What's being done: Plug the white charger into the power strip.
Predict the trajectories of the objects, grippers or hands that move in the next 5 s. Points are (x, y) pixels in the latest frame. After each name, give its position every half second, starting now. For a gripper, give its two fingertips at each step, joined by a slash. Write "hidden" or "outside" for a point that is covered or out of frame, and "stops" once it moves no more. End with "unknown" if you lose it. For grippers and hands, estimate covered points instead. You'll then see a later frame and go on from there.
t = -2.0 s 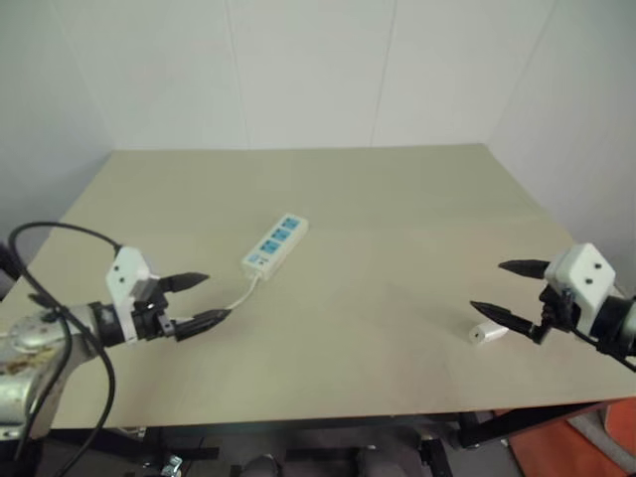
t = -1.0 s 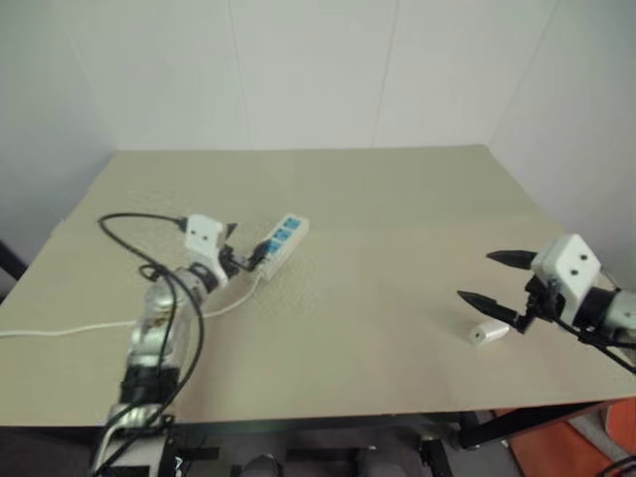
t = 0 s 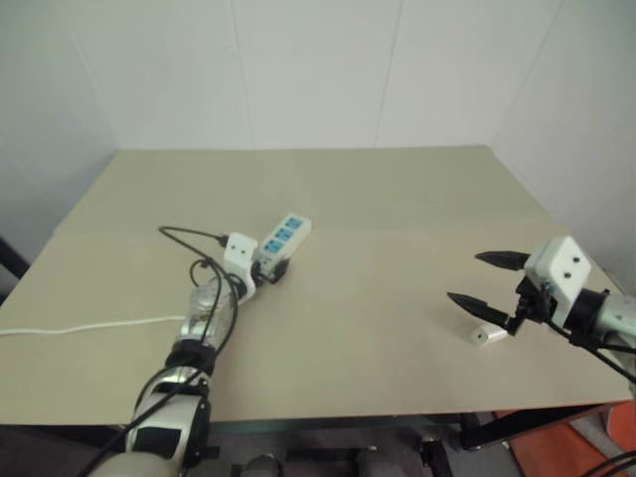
white power strip with blue sockets: (279, 246) (282, 249) (291, 253) (324, 287) (352, 328) (358, 339) (366, 341) (366, 341) (364, 341) (361, 340) (361, 337)
white charger: (491, 333) (492, 333) (493, 334) (494, 335) (494, 335) (496, 336) (496, 336) (496, 336) (491, 336) (467, 316) (385, 295)
left gripper: (253, 249)/(289, 258) (260, 252)/(290, 262) (267, 256)/(295, 268) (297, 279)/(316, 305) (323, 309)/(332, 347) (329, 319)/(337, 359) (336, 321)/(345, 362) (336, 322)/(346, 362) (334, 322)/(344, 362) (332, 320)/(341, 360) (332, 315)/(340, 354)
right gripper: (474, 256)/(446, 293) (476, 253)/(448, 290) (477, 247)/(448, 286) (484, 241)/(457, 282) (491, 241)/(470, 285) (492, 282)/(494, 329) (483, 315)/(503, 359) (471, 323)/(491, 364) (472, 330)/(484, 358) (453, 312)/(456, 334) (374, 284)/(371, 301)

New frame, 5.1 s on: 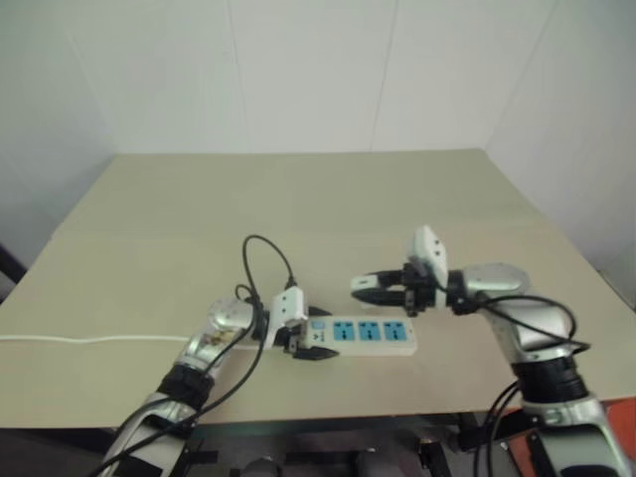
white charger: (366, 291) (340, 300) (329, 310) (331, 313) (337, 313) (344, 313) (345, 313) (341, 313) (338, 313) (339, 312) (342, 309)
right gripper: (355, 278)/(351, 294) (330, 289)/(323, 304) (319, 298)/(310, 314) (322, 301)/(317, 317) (328, 301)/(323, 318) (334, 301)/(328, 319) (335, 301)/(330, 319) (331, 302)/(326, 319) (329, 302)/(324, 319) (330, 301)/(325, 318) (334, 298)/(329, 316)

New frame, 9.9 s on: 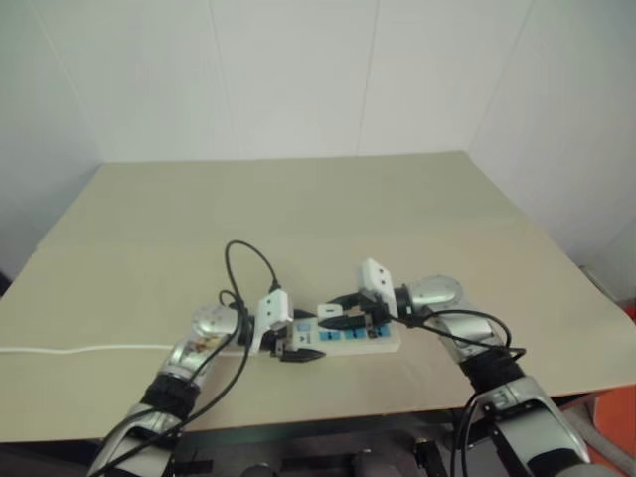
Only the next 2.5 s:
left gripper: (318, 316)/(327, 354) (318, 316)/(326, 355) (318, 314)/(325, 353) (301, 304)/(302, 346) (266, 299)/(269, 342) (252, 294)/(257, 337)
right gripper: (322, 305)/(318, 323) (327, 307)/(318, 337) (335, 304)/(331, 343) (384, 296)/(378, 332) (428, 304)/(418, 340) (446, 306)/(433, 341)

